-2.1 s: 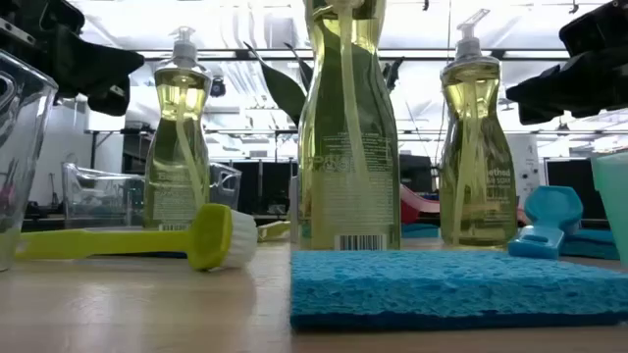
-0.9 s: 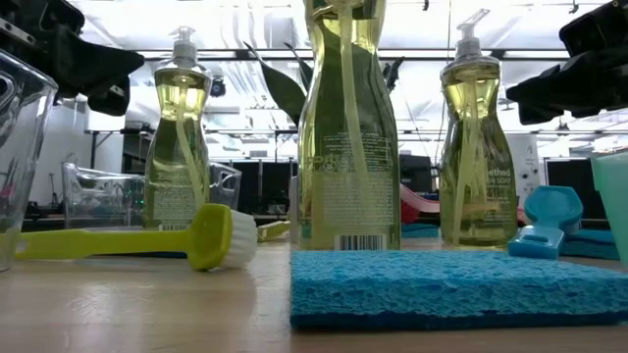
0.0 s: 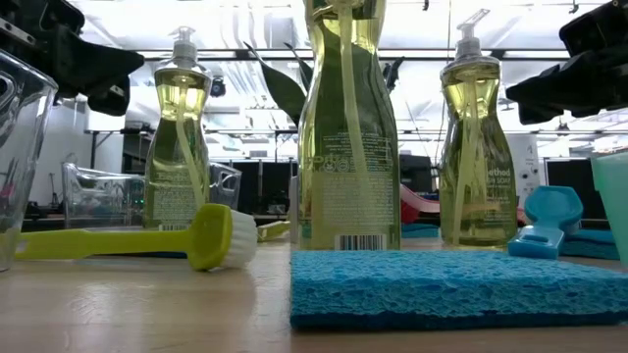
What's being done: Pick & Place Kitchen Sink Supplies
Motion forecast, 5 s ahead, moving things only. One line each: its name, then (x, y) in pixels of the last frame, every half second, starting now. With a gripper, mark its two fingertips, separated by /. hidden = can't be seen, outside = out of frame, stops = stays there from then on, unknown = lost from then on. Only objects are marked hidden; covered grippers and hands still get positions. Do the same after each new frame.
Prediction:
yellow dish soap bottle: (477, 149) (477, 149) (477, 149) (476, 149) (470, 149) (470, 149) (470, 149) (470, 149) (472, 139) (501, 83) (543, 22)
robot's right gripper: (507, 92)/(507, 92) (500, 37)/(499, 38) (503, 59)/(484, 87) (520, 79)/(483, 117) (498, 82)/(469, 110) (487, 76)/(457, 108) (457, 75)/(433, 104) (456, 70)/(433, 97) (452, 76)/(437, 95) (471, 16)/(448, 45) outside

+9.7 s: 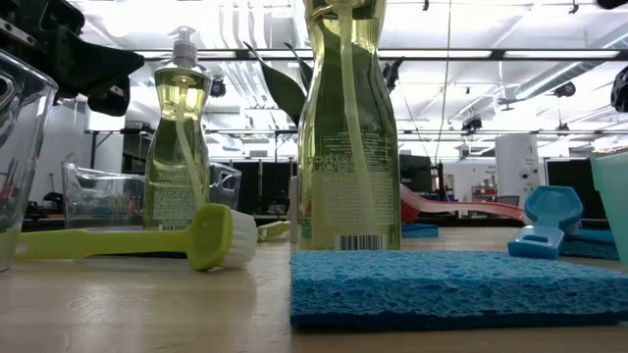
robot's left gripper: (138, 69)/(138, 69) (138, 69)/(138, 69) (138, 69)/(138, 69) (138, 69)/(138, 69) (155, 80)/(153, 76) (160, 99)/(148, 71) (160, 62)/(139, 25) outside outside (181, 34)/(170, 2) (162, 95)/(153, 65)

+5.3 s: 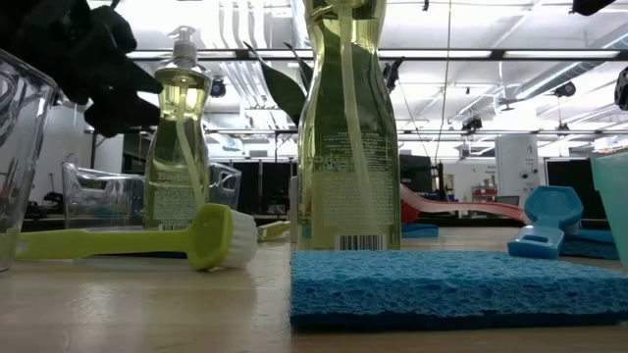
yellow dish soap bottle: (179, 152) (179, 152) (185, 151) (190, 151) (195, 146) (207, 113) (227, 46) (242, 8) hidden hidden (425, 0)
robot's left gripper: (169, 109)/(159, 78) (177, 106)/(165, 76) (194, 98)/(184, 68) (201, 104)/(196, 79) (204, 98)/(202, 75) (216, 54)/(215, 28) outside outside outside outside outside

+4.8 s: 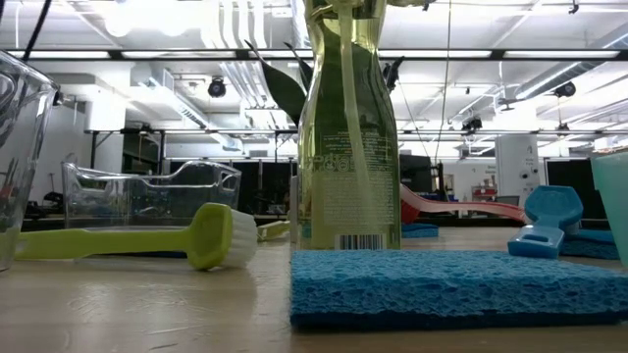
yellow dish soap bottle: (407, 0) (451, 1) (460, 2) (465, 3) (470, 4) (486, 3) hidden hidden hidden hidden hidden

